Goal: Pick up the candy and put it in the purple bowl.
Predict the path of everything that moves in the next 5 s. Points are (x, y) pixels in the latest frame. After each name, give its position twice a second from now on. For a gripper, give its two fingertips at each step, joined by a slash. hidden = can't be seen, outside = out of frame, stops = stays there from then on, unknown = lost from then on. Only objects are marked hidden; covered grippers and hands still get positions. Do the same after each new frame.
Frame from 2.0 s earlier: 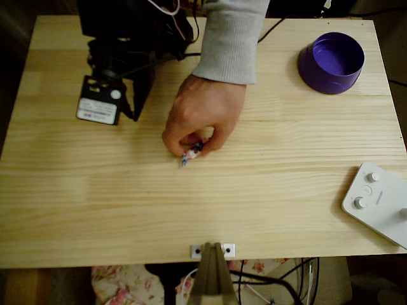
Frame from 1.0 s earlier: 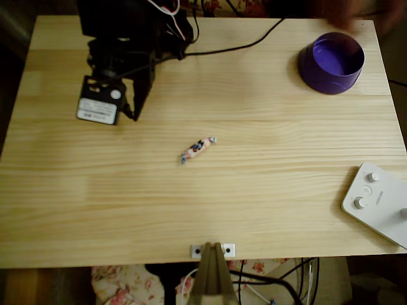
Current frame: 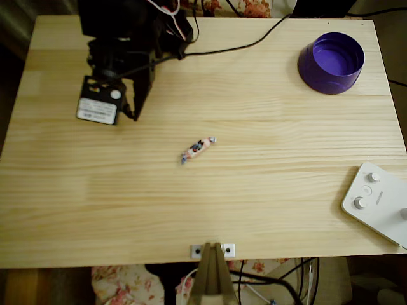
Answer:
gripper: (135, 121)/(135, 121) (140, 121)/(139, 121) (134, 118)/(133, 118) (130, 133)/(130, 133) (155, 138)/(155, 139) (186, 128)/(186, 133) (192, 134)/(198, 149) (195, 127)/(205, 151) (198, 131)/(208, 155) (198, 136)/(207, 159) (196, 142)/(201, 156)

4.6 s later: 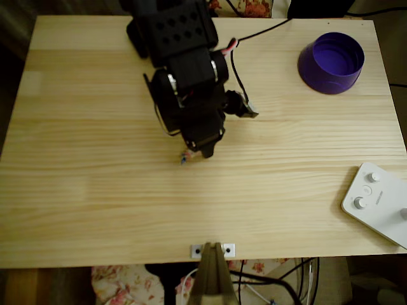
wrapped candy: (198, 149) (198, 144) (198, 140) (199, 126) (205, 82) hidden (350, 17) (346, 30) (339, 50) (335, 63) (335, 64)
gripper: (197, 135)/(206, 157) (195, 144)/(198, 154) (195, 142)/(196, 150) (201, 126)/(197, 135) (216, 66)/(210, 74) outside (340, 0)/(342, 8) (353, 33)/(354, 41) (353, 28)/(355, 36) (349, 31)/(352, 50) (304, 47)/(304, 47)

